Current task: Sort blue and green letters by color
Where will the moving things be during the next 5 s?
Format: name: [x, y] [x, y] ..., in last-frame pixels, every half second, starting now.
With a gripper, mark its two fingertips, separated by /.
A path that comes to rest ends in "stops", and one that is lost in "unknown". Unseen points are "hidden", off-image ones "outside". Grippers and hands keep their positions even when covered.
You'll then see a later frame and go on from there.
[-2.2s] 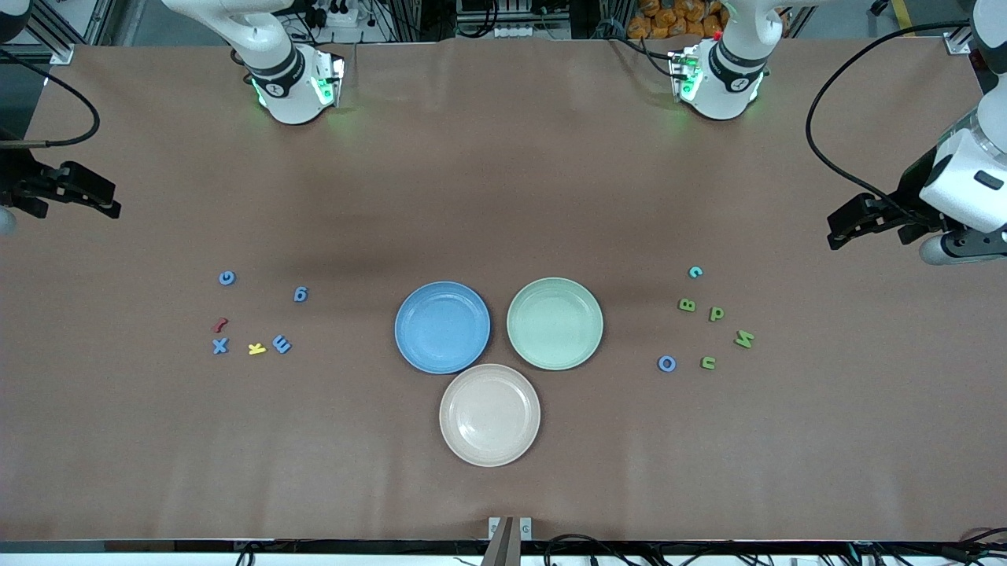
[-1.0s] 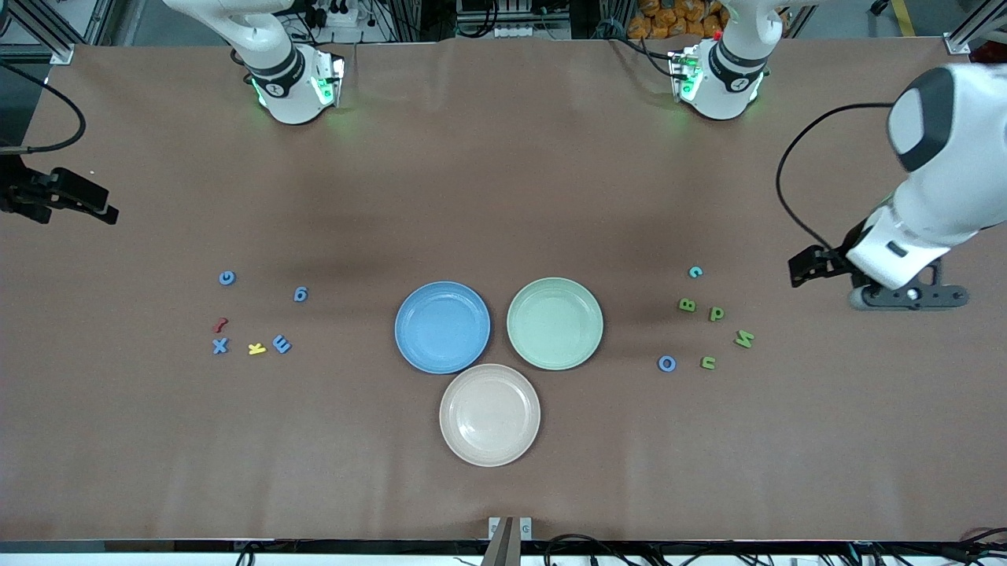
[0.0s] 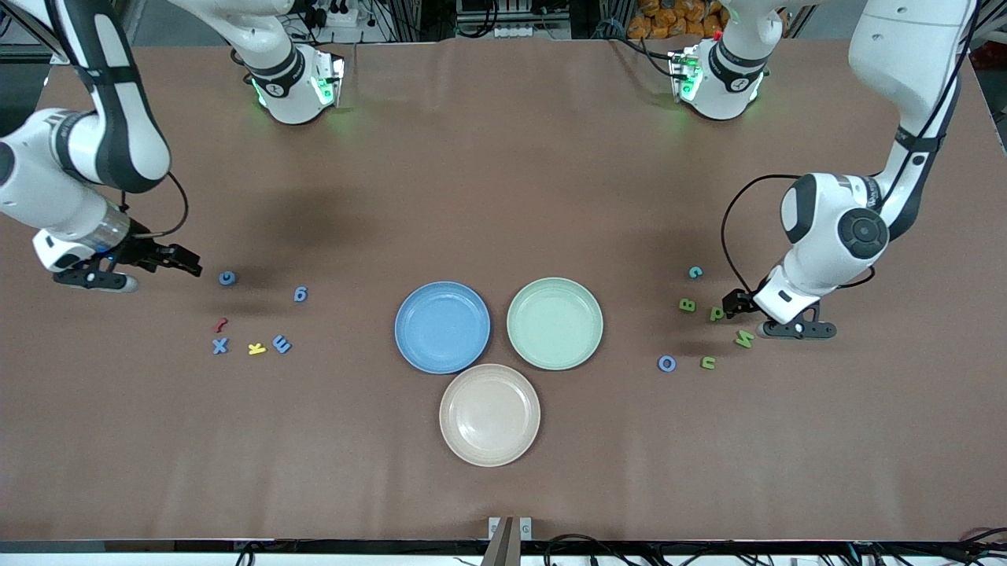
blue letter G: [227, 278] [227, 278] [227, 278] [227, 278] [226, 278] [224, 278] [216, 280] [239, 292] [332, 312] [421, 324] [458, 331]
green letter P: [716, 314] [716, 314] hidden hidden hidden hidden hidden hidden [568, 318] stops
robot's left gripper: [730, 316]/[769, 317] [710, 316]/[742, 319] [704, 316]/[731, 319] [714, 319]/[725, 319] [700, 325]/[712, 326] [629, 320]/[642, 319] [586, 318]/[598, 315] [571, 319]/[587, 315] [591, 344]/[633, 333] [657, 354]/[701, 347] [696, 354]/[737, 352]
robot's right gripper: [156, 269]/[197, 273] [189, 280]/[227, 283] [202, 274]/[240, 277] [207, 271]/[240, 273] [213, 274]/[236, 276] [218, 276]/[232, 277] [213, 278]/[227, 279] [224, 291]/[239, 293] [327, 312]/[343, 313] [418, 331]/[434, 331] [445, 321]/[475, 322]

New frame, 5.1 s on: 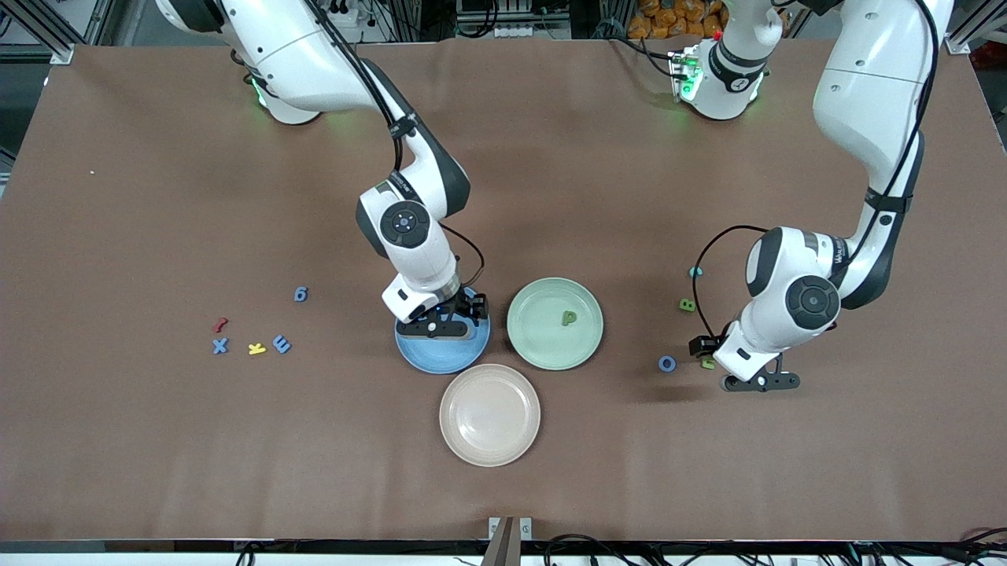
small blue letter g: [300, 294] hidden [300, 294] [300, 294] hidden [300, 294] [300, 294] [300, 294] [310, 302] [371, 310] [434, 326]
green letter U: [708, 363] [708, 363] [708, 363] [708, 363] [710, 366] [671, 365] [604, 344] [581, 334] stops
robot's left gripper: [698, 355]/[738, 352] [695, 358]/[727, 359] [700, 360]/[728, 362] [699, 360]/[722, 362] [704, 363]/[717, 364] [666, 362]/[678, 362] [596, 343]/[608, 341] [574, 335]/[590, 331] [577, 341]/[618, 330] [641, 335]/[685, 327] [675, 316]/[718, 312]
robot's right gripper: [441, 322]/[476, 323] [336, 334]/[380, 342] [237, 320]/[279, 331] [254, 296]/[291, 306] [272, 294]/[308, 302] [284, 291]/[319, 299] [296, 295]/[312, 298] [298, 296]/[309, 298] [299, 300]/[310, 302] [373, 310]/[385, 311] [424, 316]/[446, 320]

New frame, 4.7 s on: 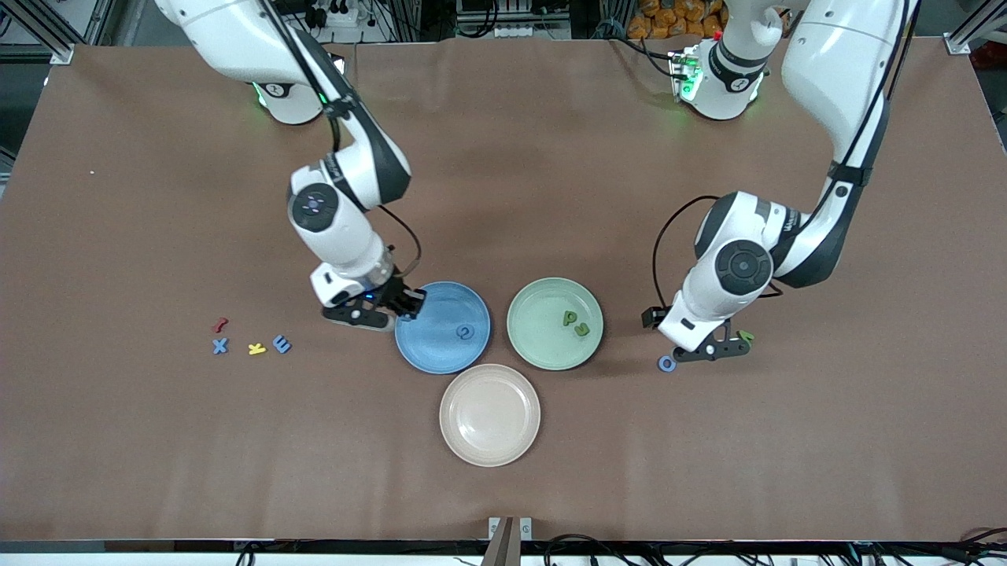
small blue letter g: [406, 313] [452, 335] stops
blue letter X: [220, 346] [220, 346] [220, 346] [220, 346] [220, 346] [220, 346] [223, 347] [227, 348] [231, 349] [304, 335] [385, 319]
green letter B: hidden hidden [688, 305] [688, 305] [688, 305] [686, 311] [659, 317] [622, 322] [584, 328] stops
robot's left gripper: [655, 325]/[699, 319] [684, 310]/[725, 307] [675, 301]/[714, 300] [671, 302]/[704, 303] [675, 303]/[699, 305] [679, 308]/[694, 309] [645, 322]/[661, 322] [599, 320]/[614, 318] [579, 328]/[607, 324] [635, 346]/[678, 342] [697, 343]/[741, 347]
robot's right gripper: [405, 313]/[417, 315] [408, 321]/[441, 328] [294, 343]/[335, 349] [199, 350]/[241, 348] [180, 341]/[221, 338] [197, 342]/[236, 339] [209, 343]/[234, 342] [212, 347]/[225, 347] [222, 347]/[236, 348] [323, 336]/[336, 339] [406, 313]/[420, 315]

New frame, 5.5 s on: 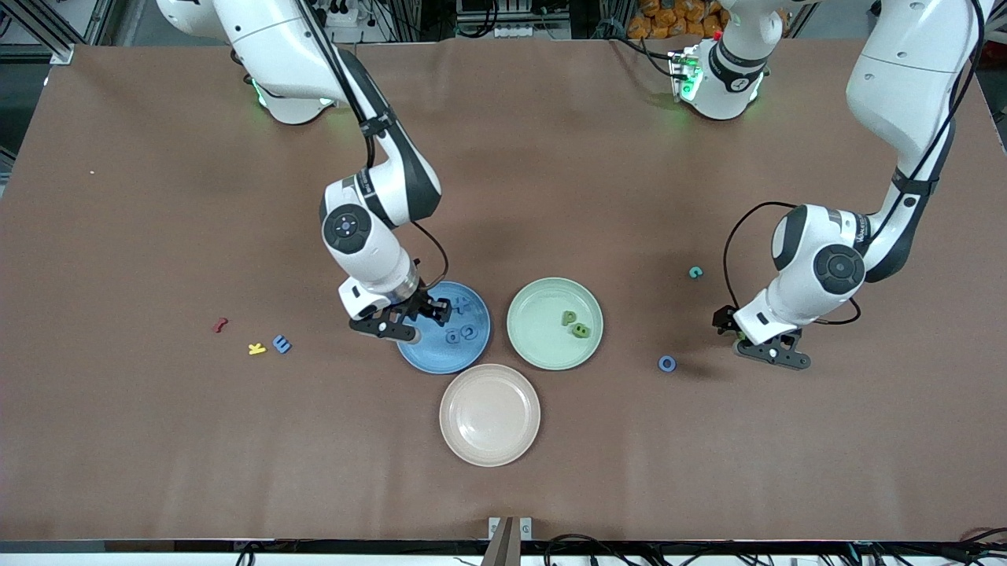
blue letter E: [282, 343] hidden [282, 343] [282, 343] [282, 343] [282, 343] [281, 343] [279, 344] hidden [398, 327] [452, 317]
green letter N: [743, 338] [743, 338] [743, 338] [743, 338] [745, 339] [742, 340] [692, 343] [615, 335] [585, 331] [576, 341] [576, 341]
robot's left gripper: [722, 332]/[764, 342] [725, 327]/[763, 337] [731, 328]/[765, 337] [733, 331]/[764, 339] [734, 338]/[761, 345] [736, 343]/[752, 346] [685, 347]/[700, 348] [602, 334]/[618, 334] [580, 328]/[595, 327] [566, 337]/[598, 332] [599, 362]/[644, 353]
robot's right gripper: [416, 317]/[442, 322] [308, 333]/[342, 354] [236, 334]/[255, 369] [249, 326]/[265, 361] [269, 325]/[287, 357] [269, 325]/[288, 354] [275, 336]/[284, 350] [275, 337]/[284, 350] [298, 346]/[310, 357] [384, 329]/[400, 334] [442, 301]/[464, 304]

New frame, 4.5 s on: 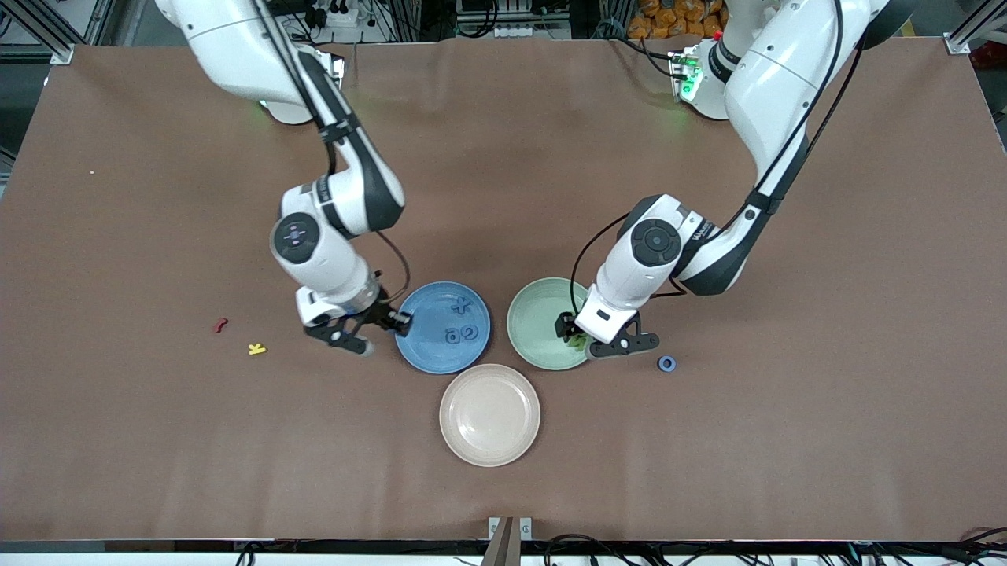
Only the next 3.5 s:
blue letter E: [398, 327] [454, 316] [472, 313] stops
robot's left gripper: [566, 338]/[599, 333] [602, 363]/[647, 354] [687, 358]/[740, 348] [785, 308]/[844, 299] [845, 261]/[909, 248] [865, 238]/[927, 223] [861, 236]/[924, 222] [855, 222]/[919, 215]
robot's right gripper: [387, 327]/[404, 333] [442, 301]/[465, 304] [378, 328]/[418, 336] [210, 357]/[251, 366] [127, 340]/[175, 349] [28, 272]/[88, 282] outside/[60, 205] [28, 206]/[91, 213]

